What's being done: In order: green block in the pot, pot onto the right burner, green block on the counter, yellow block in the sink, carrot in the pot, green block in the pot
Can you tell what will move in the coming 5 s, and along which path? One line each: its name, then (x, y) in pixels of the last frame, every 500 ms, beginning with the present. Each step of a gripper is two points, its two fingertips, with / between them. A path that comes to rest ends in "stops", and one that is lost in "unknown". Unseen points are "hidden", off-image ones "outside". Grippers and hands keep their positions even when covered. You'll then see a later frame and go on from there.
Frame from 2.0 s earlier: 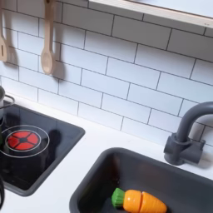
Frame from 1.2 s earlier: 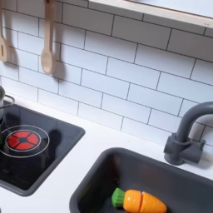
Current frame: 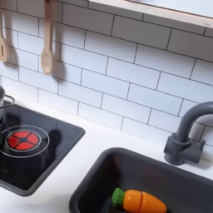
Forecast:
gripper: outside outside outside outside outside outside outside outside outside outside/(0, 118) outside/(6, 121)

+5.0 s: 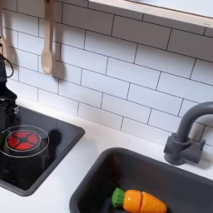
gripper: outside/(6, 121) outside/(6, 130) outside/(5, 137) outside/(5, 142) outside outside outside/(1, 96) outside/(1, 81) outside outside outside

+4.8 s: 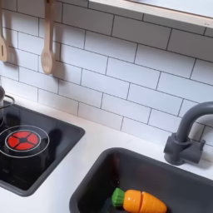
steel pot: (1, 104) (1, 104) (1, 104) (1, 104) (1, 104) (1, 105) (0, 107) (0, 110) (3, 116) (6, 123) (9, 128)
gripper: outside outside outside outside outside outside outside outside outside (5, 124)/(5, 124) (14, 131)/(14, 131)

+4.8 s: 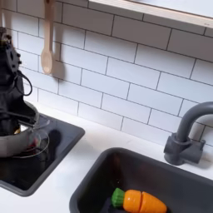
green block: hidden hidden hidden (8, 142) (8, 142) (8, 142) (8, 142) (8, 143) (8, 144) (10, 140) (18, 120)
steel pot: (8, 127) (11, 130) (14, 134) (16, 136) stops
yellow block: (10, 123) (13, 126) (17, 128) (20, 130) stops
gripper: (11, 129)/(11, 129) (15, 135)/(15, 135) (16, 137)/(16, 137) (2, 117)/(13, 122) outside/(12, 124) outside/(13, 124) outside/(15, 140) outside/(20, 144) (7, 136)/(18, 143) (10, 136)/(21, 141) (15, 108)/(26, 114)

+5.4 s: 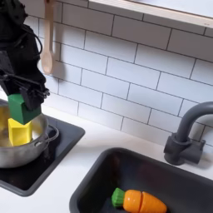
green block: (24, 106) (39, 122) (50, 145) (52, 156) (54, 168) (56, 173) (54, 180) stops
gripper: (24, 95)/(36, 100) (39, 104)/(52, 109) (48, 128)/(62, 134) (48, 142)/(62, 147) (51, 154)/(64, 159) (55, 160)/(67, 166) (50, 159)/(75, 170) (51, 135)/(76, 146) (31, 104)/(57, 114) (13, 96)/(40, 105) (9, 102)/(34, 111)

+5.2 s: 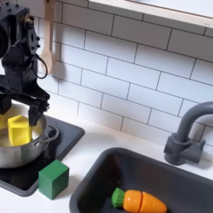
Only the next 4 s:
yellow block: (20, 131) (20, 131) (20, 131) (20, 131) (20, 131) (23, 132) (29, 125) (41, 110) (58, 101)
gripper: (9, 107)/(34, 116) (9, 113)/(34, 121) (8, 116)/(33, 124) (8, 120)/(32, 128) (8, 123)/(29, 130) (11, 125)/(29, 131) (20, 119)/(38, 125) (30, 96)/(49, 103) (48, 89)/(68, 96)

